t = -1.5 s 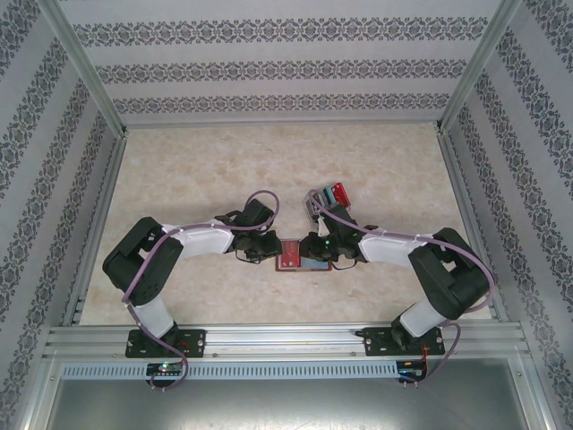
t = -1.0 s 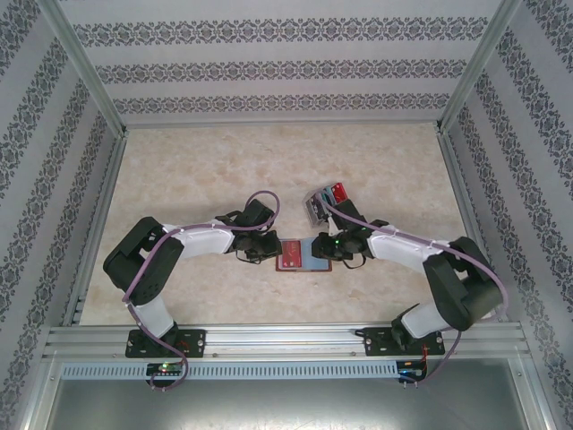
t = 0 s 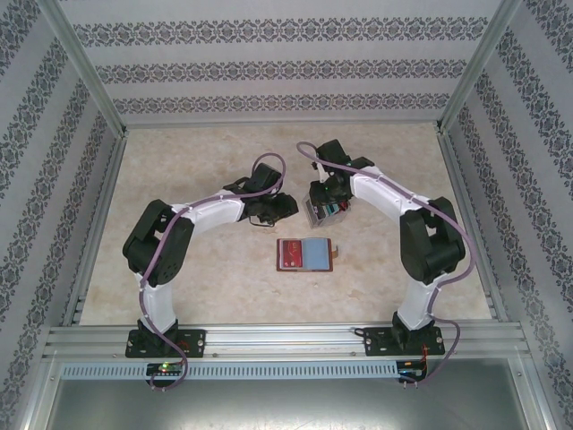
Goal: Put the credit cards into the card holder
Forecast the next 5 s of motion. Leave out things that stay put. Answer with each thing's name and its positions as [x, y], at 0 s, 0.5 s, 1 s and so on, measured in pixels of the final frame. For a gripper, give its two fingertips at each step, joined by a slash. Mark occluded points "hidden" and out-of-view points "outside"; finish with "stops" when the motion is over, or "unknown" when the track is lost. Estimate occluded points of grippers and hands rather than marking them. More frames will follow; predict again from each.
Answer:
clear plastic card stand: [327, 206] [328, 206] [329, 205] [330, 205] [332, 205] [332, 204] [333, 204] [335, 203] stops
black VIP credit card: [316, 208] [317, 208] [318, 208] [320, 208] [321, 207] [321, 207] [322, 207] [324, 207] stops
teal credit card: [327, 204] [328, 204] [329, 204] [330, 203] [332, 203] [332, 202] [333, 202] [335, 201] stops
robot's right gripper: [317, 200]/[325, 198] [317, 203]/[326, 200] [315, 204]/[326, 199] [321, 200]/[329, 196] [323, 198]/[329, 195] [321, 200]/[329, 196] [322, 201]/[331, 197] [327, 196]/[332, 193] [329, 194]/[332, 193] [329, 195]/[338, 191] [329, 199]/[339, 195]

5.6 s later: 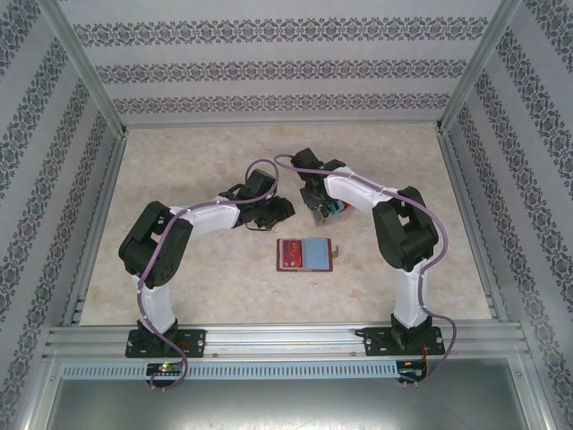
black VIP credit card: [321, 208] [317, 209] [318, 208] [320, 208] [322, 207] [325, 206] [327, 203] [327, 198] [323, 199] [313, 211] [303, 224]
robot's left gripper: [282, 219]/[292, 214] [282, 220]/[291, 214] [282, 220]/[291, 214] [282, 220]/[291, 214] [282, 220]/[291, 214] [282, 220]/[291, 214] [282, 220]/[291, 214] [286, 213]/[297, 206] [308, 194]/[315, 186] [312, 191]/[315, 187] [306, 198]/[306, 197]
robot's right gripper: [317, 202]/[326, 199] [316, 204]/[326, 200] [317, 204]/[327, 199] [321, 200]/[329, 196] [325, 199]/[330, 197] [328, 199]/[331, 197] [329, 198]/[329, 198] [339, 187]/[339, 187] [324, 189]/[324, 189] [325, 187]/[325, 187] [325, 197]/[329, 201]

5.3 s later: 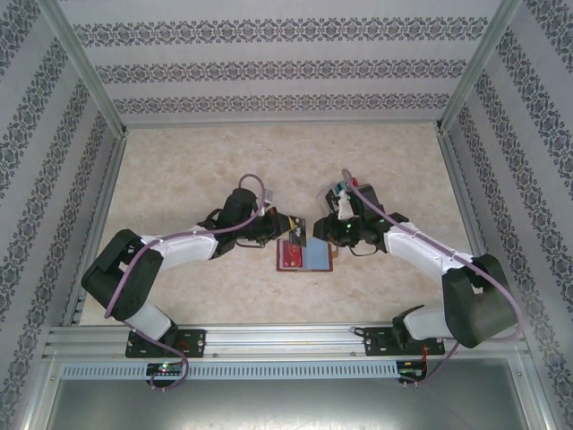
black VIP credit card: [297, 231] [297, 249] [300, 252] [303, 252] [304, 252] [307, 251] [305, 252] [305, 252] [306, 251] [310, 250] [311, 250]
robot's left gripper: [293, 226]/[294, 226] [295, 248]/[295, 248] [298, 248]/[298, 248] [297, 249]/[298, 249] [300, 247]/[300, 247] [305, 246]/[307, 246] [306, 248]/[311, 246] [301, 250]/[304, 249] [303, 247]/[303, 247] [308, 246]/[308, 246] [306, 247]/[313, 244]
robot's right gripper: [313, 233]/[319, 236] [319, 251]/[326, 253] [320, 249]/[326, 251] [331, 245]/[337, 248] stops

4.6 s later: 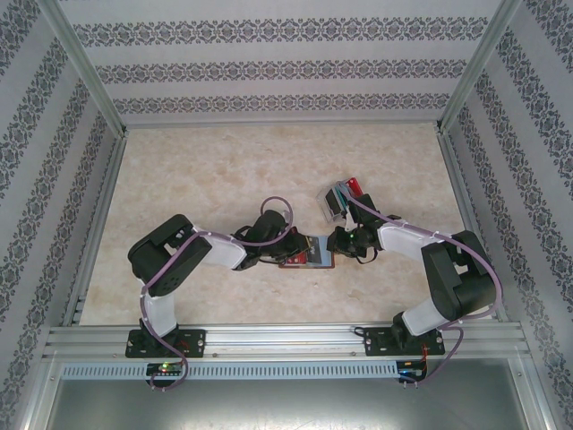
clear plastic card stand: [341, 201] [341, 201] [341, 201] [341, 201] [341, 201] [341, 201] [341, 201] [341, 201] [341, 201] [341, 202] [325, 208]
teal credit card: [340, 198] [340, 198] [340, 198] [340, 198] [340, 198] [340, 198] [340, 198] [340, 198] [340, 198] [340, 199] [324, 205]
robot's left gripper: [308, 246]/[309, 246] [303, 248]/[310, 245] [306, 248]/[309, 247] [304, 248]/[313, 245] [301, 248]/[307, 247] [305, 246]/[312, 244] [302, 247]/[312, 244] [297, 233]/[310, 230] [312, 206]/[326, 201] [318, 208]/[328, 204] [303, 211]/[311, 208]
robot's right gripper: [329, 249]/[335, 251] [328, 249]/[334, 250] [328, 248]/[333, 250] [328, 248]/[333, 250] [327, 248]/[333, 250] [327, 248]/[333, 250] [327, 247]/[334, 249] [344, 208]/[355, 210] [346, 194]/[354, 194] [345, 193]/[354, 194] [335, 199]/[343, 197]

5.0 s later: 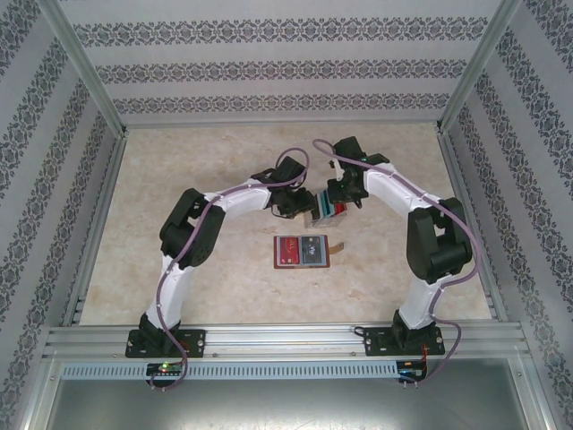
teal credit card: [324, 205] [315, 208] [316, 208] [316, 208] [317, 208] [317, 207] [318, 206] [321, 199] [324, 190] [324, 181] [323, 179]
robot's left gripper: [303, 211]/[311, 208] [294, 216]/[302, 213] [295, 216]/[303, 212] [295, 216]/[303, 212] [295, 215]/[303, 211] [295, 215]/[303, 211] [295, 216]/[303, 212] [294, 213]/[306, 207] [306, 185]/[317, 175] [317, 179]/[321, 173] [321, 174]/[321, 174]
robot's right gripper: [335, 198]/[344, 197] [318, 202]/[327, 200] [315, 203]/[323, 201] [318, 201]/[326, 198] [319, 200]/[326, 197] [321, 197]/[324, 196] [321, 193]/[322, 193] [327, 194]/[327, 194] [336, 187]/[336, 187] [330, 175]/[330, 175] [331, 177]/[332, 179]

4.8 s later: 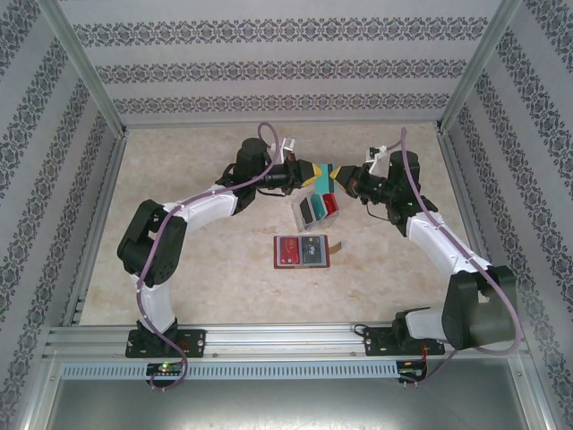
black VIP credit card: [312, 250] [312, 250] [311, 250] [311, 250] [310, 249] [303, 247] [290, 247] [283, 249] [280, 252] stops
teal credit card: [323, 178] [323, 180] [323, 207] [322, 234] [321, 247] [316, 242] [308, 243] [304, 243] [297, 247] [294, 250] [292, 251]
robot's left gripper: [320, 173]/[321, 173] [320, 175]/[321, 173] [283, 220]/[294, 213] [275, 248]/[286, 242] [275, 250]/[285, 246] [276, 250]/[284, 246] [268, 251]/[280, 246] [255, 247]/[270, 241] [263, 251]/[273, 247] stops
robot's right gripper: [331, 175]/[331, 176] [330, 178]/[330, 178] [322, 228]/[322, 228] [331, 245]/[331, 245] [330, 242]/[330, 242] [318, 236]/[318, 236] [313, 238]/[313, 238] [309, 239]/[309, 239] [302, 242]/[302, 242] [299, 246]/[299, 246] [298, 248]/[298, 248]

